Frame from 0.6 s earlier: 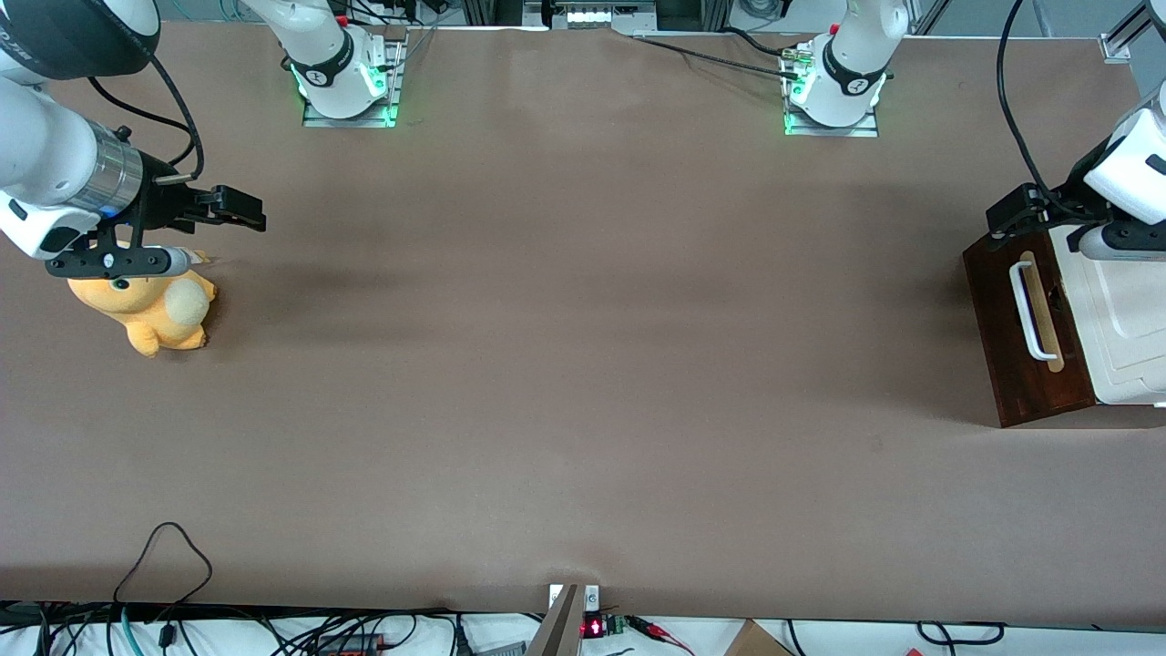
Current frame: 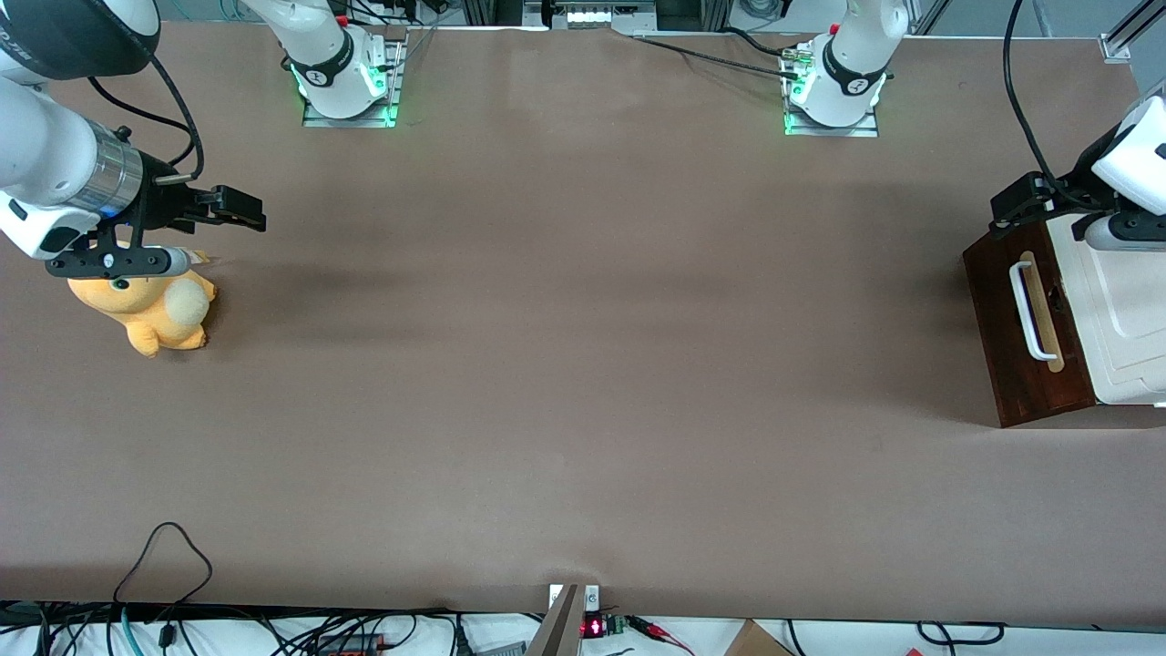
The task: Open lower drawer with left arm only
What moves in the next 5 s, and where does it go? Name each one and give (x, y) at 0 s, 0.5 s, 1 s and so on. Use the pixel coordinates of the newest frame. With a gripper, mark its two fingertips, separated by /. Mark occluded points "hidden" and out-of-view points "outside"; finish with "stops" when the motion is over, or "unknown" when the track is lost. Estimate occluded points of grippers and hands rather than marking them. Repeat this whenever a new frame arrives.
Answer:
gripper: (994, 233)/(1070, 235) (987, 229)/(1062, 231) (987, 241)/(1067, 240) (955, 250)/(1030, 237) (965, 278)/(1022, 265) (980, 301)/(1026, 293) (1001, 305)/(1041, 298) (1007, 303)/(1043, 297) (1017, 301)/(1046, 296) (1028, 300)/(1039, 298) (1028, 300)/(1038, 298)

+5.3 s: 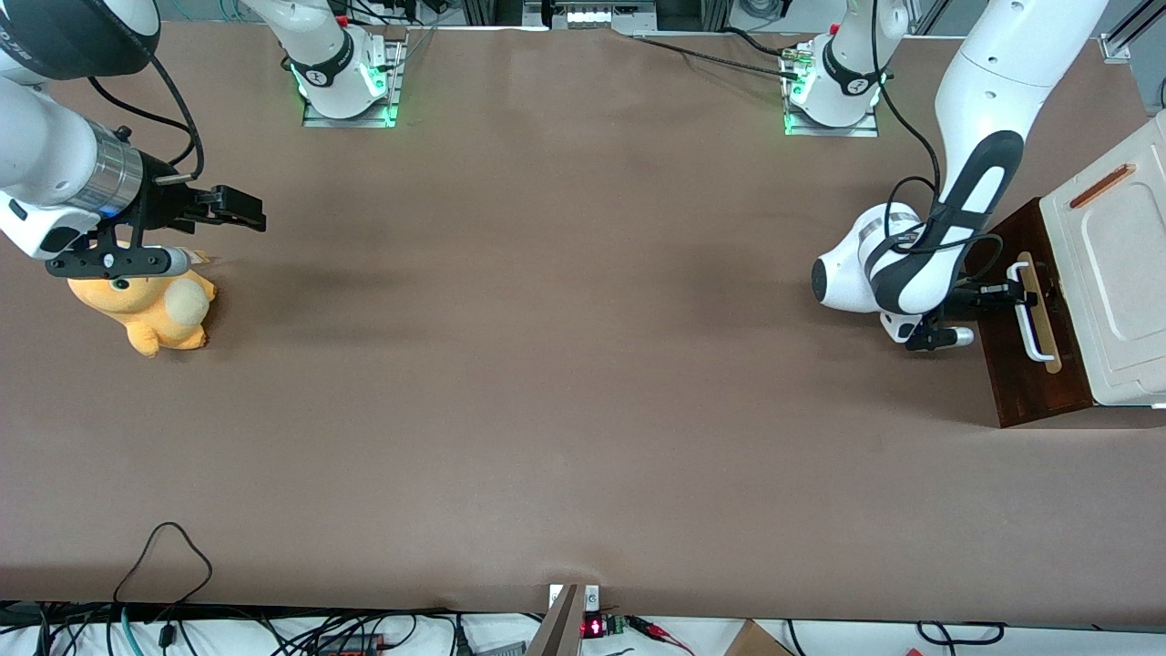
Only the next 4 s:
dark wooden drawer with white handle: (1060, 310) (1040, 312) (1025, 314) (1015, 315) stops
gripper: (1025, 301)/(1035, 299) (998, 305)/(1007, 303) (980, 307)/(989, 305) (970, 308)/(980, 306) (925, 314)/(956, 306) (893, 293)/(958, 269) (928, 239)/(1004, 221) (985, 229)/(1060, 224) unknown

